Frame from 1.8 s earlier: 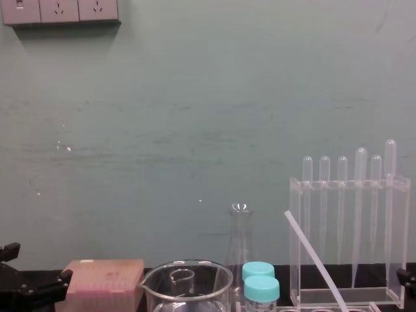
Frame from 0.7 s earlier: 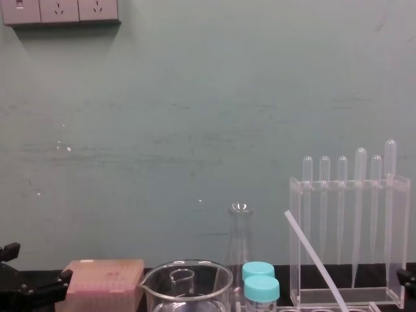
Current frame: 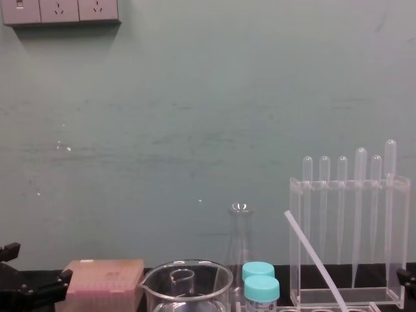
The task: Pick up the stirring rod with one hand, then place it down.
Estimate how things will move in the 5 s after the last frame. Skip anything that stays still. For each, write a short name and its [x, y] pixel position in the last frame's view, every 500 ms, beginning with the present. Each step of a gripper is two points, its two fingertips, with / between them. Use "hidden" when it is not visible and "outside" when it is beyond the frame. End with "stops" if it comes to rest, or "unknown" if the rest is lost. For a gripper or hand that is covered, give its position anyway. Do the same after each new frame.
white stirring rod: [332, 287] [332, 287] [332, 287] [332, 287] [332, 287] [332, 287] [332, 287] [332, 287] [332, 287] [332, 287] [330, 274]
right gripper: [400, 276]/[415, 254] [403, 249]/[415, 228] [395, 226]/[407, 205] [337, 217]/[362, 196] [280, 208]/[317, 187] [272, 249]/[306, 230] [272, 254]/[306, 236] [278, 251]/[302, 238] [283, 248]/[298, 240] [288, 246]/[294, 241] [291, 230]/[295, 227]

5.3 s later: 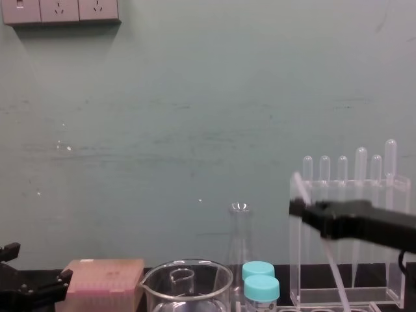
white stirring rod: [328, 255] [337, 183] [347, 193] [356, 202] stops
right gripper: [292, 207]/[297, 204] [313, 133]/[319, 130] [322, 143]/[328, 139] [330, 153]/[337, 149] stops

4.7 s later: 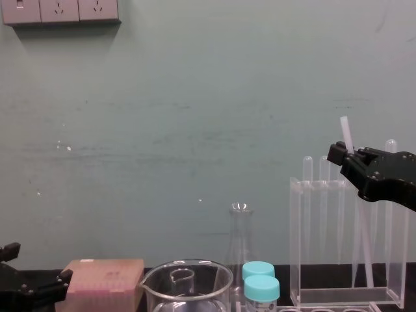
white stirring rod: [358, 202] [358, 202] [358, 202] [358, 201] [358, 198] [354, 202] [347, 218] [342, 236] [338, 251] [334, 266] [332, 275]
right gripper: [332, 152]/[338, 149] [332, 152]/[338, 149] [332, 152]/[338, 149] [332, 150]/[338, 147] [332, 147]/[338, 144] [328, 151]/[334, 147] [318, 167]/[324, 163] [310, 186]/[315, 182] [304, 202]/[309, 198] [298, 219]/[303, 215] [294, 229]/[299, 223]

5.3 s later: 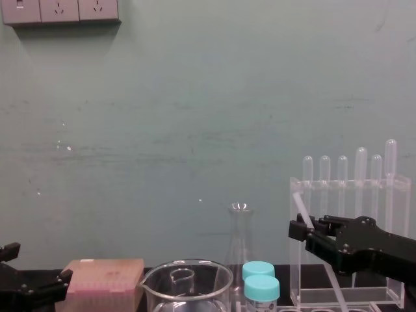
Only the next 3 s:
white stirring rod: [331, 275] [331, 286] stops
right gripper: [292, 229]/[299, 222] [284, 234]/[303, 216] [279, 220]/[306, 195] [294, 176]/[327, 151] [338, 186]/[379, 161] [360, 241]/[399, 220] [356, 246]/[395, 226]

